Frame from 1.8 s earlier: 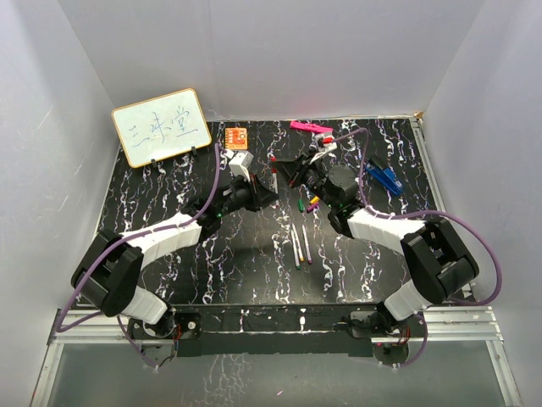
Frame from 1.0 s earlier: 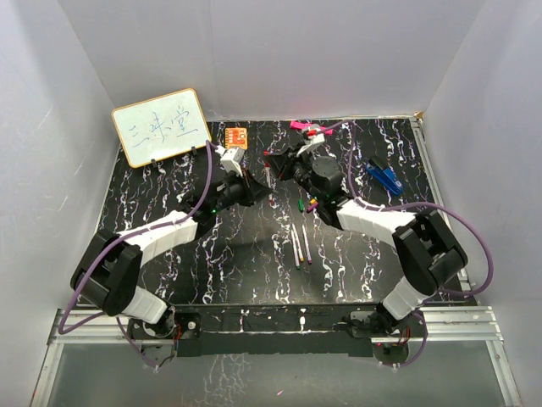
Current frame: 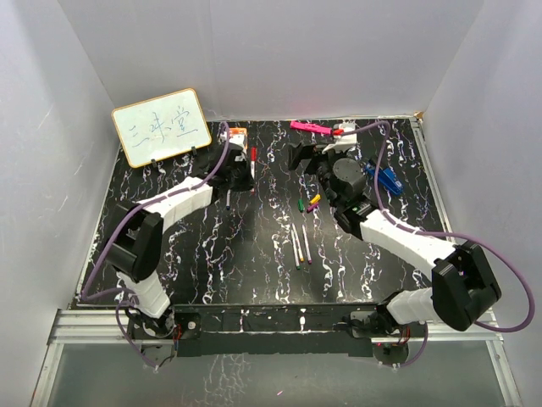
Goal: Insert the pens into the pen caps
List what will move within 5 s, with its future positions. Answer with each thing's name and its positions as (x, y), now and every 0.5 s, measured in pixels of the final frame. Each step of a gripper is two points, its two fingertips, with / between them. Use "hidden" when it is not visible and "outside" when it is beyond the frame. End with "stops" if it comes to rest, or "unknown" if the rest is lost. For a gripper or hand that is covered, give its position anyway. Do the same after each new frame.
white pen with red end: (252, 174) (245, 183) (243, 187) (242, 190) (242, 190) (242, 190) (242, 190) hidden hidden hidden hidden
red pen cap: (253, 154) (247, 165) hidden hidden hidden hidden hidden hidden hidden hidden hidden
robot's left gripper: (251, 182)/(253, 182) (243, 193)/(244, 193) (241, 195)/(242, 195) (238, 197)/(243, 196) (237, 188)/(243, 188) (240, 184)/(246, 183) (258, 197)/(263, 197) (268, 205)/(273, 206) stops
robot's right gripper: (288, 143)/(319, 141) (292, 150)/(323, 148) (293, 152)/(323, 150) (292, 156)/(322, 155) (297, 158)/(327, 160) (314, 193)/(331, 194) (313, 220)/(324, 220) (306, 229)/(315, 228) (302, 229)/(310, 229) (305, 232)/(309, 231) (307, 230)/(309, 230)

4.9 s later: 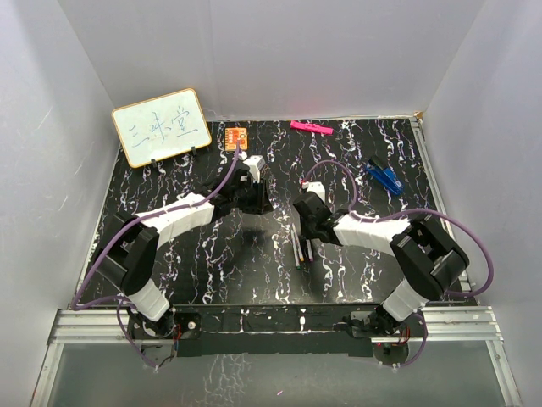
white pen with purple end: (308, 242) (300, 209) (293, 191) (289, 187) (284, 187) (281, 188) (276, 192) (267, 201) (262, 206) stops
robot's left gripper: (268, 208)/(272, 208) (271, 204)/(275, 205) (285, 200)/(288, 201) (289, 194)/(292, 196) (282, 194)/(286, 196) (283, 193)/(287, 195) (283, 196)/(284, 197) (272, 206)/(274, 207) (263, 217)/(264, 218) stops
robot's right gripper: (306, 230)/(308, 230) (299, 192)/(301, 191) (289, 178)/(291, 178) (286, 173)/(288, 172) (284, 174)/(285, 174) (280, 174)/(281, 174) (276, 175)/(284, 174) (303, 161)/(317, 164) (317, 189)/(322, 190) (314, 198)/(319, 200) (313, 203)/(319, 205)

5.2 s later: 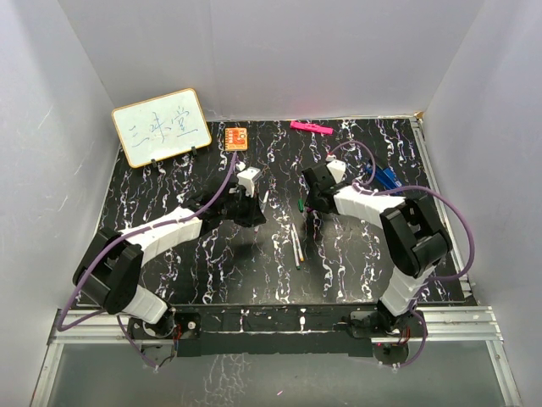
white pen with purple end: (262, 210) (262, 210) (262, 210) (262, 210) (265, 209) (272, 208) (278, 205) (281, 203) stops
purple pen cap: (312, 207) hidden hidden (313, 209) hidden (292, 176) (285, 171) stops
robot's left gripper: (264, 219)/(265, 220) (264, 219)/(265, 220) (264, 219)/(265, 220) (263, 219)/(265, 220) (270, 216)/(272, 217) (277, 215)/(279, 216) (284, 211)/(285, 211) stops
robot's right gripper: (312, 203)/(319, 206) (313, 206)/(319, 208) (314, 205)/(318, 206) (313, 206)/(315, 207) (308, 177)/(310, 178) (289, 162)/(291, 161) (285, 164)/(287, 163) stops

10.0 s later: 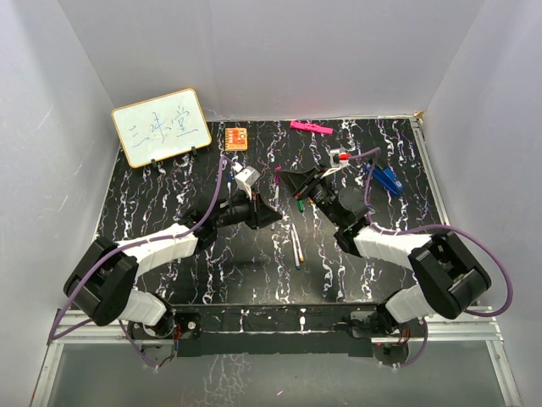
white pen with purple end: (275, 207) (275, 206) (274, 205) (274, 204) (274, 201) (271, 197) (269, 194) (266, 191) (260, 183) stops
purple pen cap: (277, 175) (277, 175) (276, 176) (275, 179) (273, 179) (269, 176) (266, 174) (263, 172) (259, 163) stops
robot's left gripper: (281, 215)/(282, 216) (280, 214)/(281, 215) (280, 213)/(281, 214) (280, 212)/(281, 213) (280, 207)/(281, 207) (278, 202)/(279, 202) (275, 197)/(276, 198) (272, 196)/(273, 197) (266, 189)/(267, 190) (260, 182)/(262, 182) (259, 186)/(261, 186)
robot's right gripper: (278, 170)/(280, 169) (278, 171)/(279, 171) (277, 171)/(279, 171) (276, 175)/(277, 174) (271, 177)/(273, 176) (268, 173)/(269, 173) (265, 172)/(267, 171) (263, 172)/(265, 171) (272, 165)/(278, 164) (287, 152)/(315, 153) (294, 154)/(323, 156)

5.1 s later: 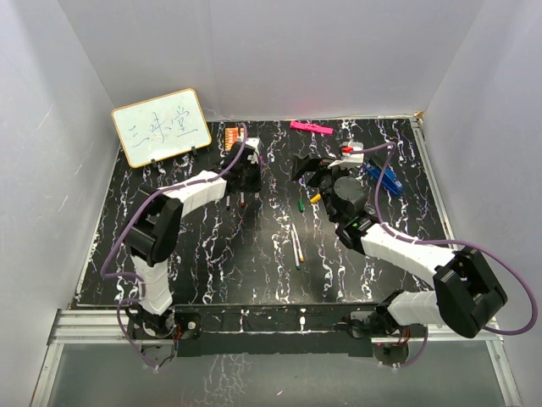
white pen with purple end: (258, 180) (257, 188) stops
purple pen cap: (260, 161) hidden hidden hidden (260, 176) stops
robot's left gripper: (260, 187)/(261, 187) (257, 196)/(259, 196) (254, 194)/(256, 194) (253, 194)/(256, 193) (252, 193)/(257, 193) (251, 189)/(257, 189) (249, 184)/(255, 184) (247, 193)/(253, 193) (248, 203)/(254, 203) stops
robot's right gripper: (294, 154)/(323, 156) (295, 154)/(324, 157) (295, 156)/(324, 159) (295, 156)/(323, 160) (295, 156)/(323, 160) (299, 160)/(326, 166) (306, 164)/(329, 169) (308, 199)/(320, 199) (301, 229)/(309, 227) (297, 237)/(303, 236) (296, 236)/(301, 235)

